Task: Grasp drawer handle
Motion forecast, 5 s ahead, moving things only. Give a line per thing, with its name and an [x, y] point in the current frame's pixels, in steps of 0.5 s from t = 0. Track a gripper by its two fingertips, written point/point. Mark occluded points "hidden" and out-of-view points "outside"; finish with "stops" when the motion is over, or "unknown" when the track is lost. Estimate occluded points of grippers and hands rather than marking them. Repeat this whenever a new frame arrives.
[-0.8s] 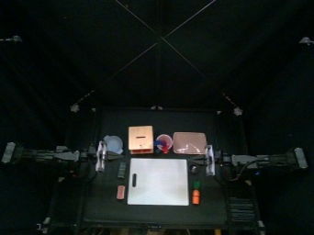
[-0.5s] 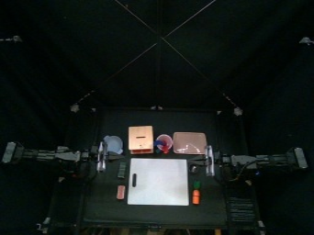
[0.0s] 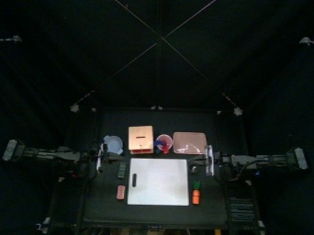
robot's left gripper: [122, 159]/[122, 160] [122, 162]/[122, 166] [123, 166]/[123, 171] [126, 163]/[127, 167] [128, 156]/[131, 158] [132, 156]/[138, 156] [136, 154]/[143, 154] [140, 153]/[147, 152] stops
robot's right gripper: [190, 160]/[190, 160] [187, 160]/[187, 160] [182, 160]/[182, 160] [175, 152]/[175, 152] [160, 141]/[160, 141] [147, 135]/[147, 135] [142, 132]/[142, 132] stops

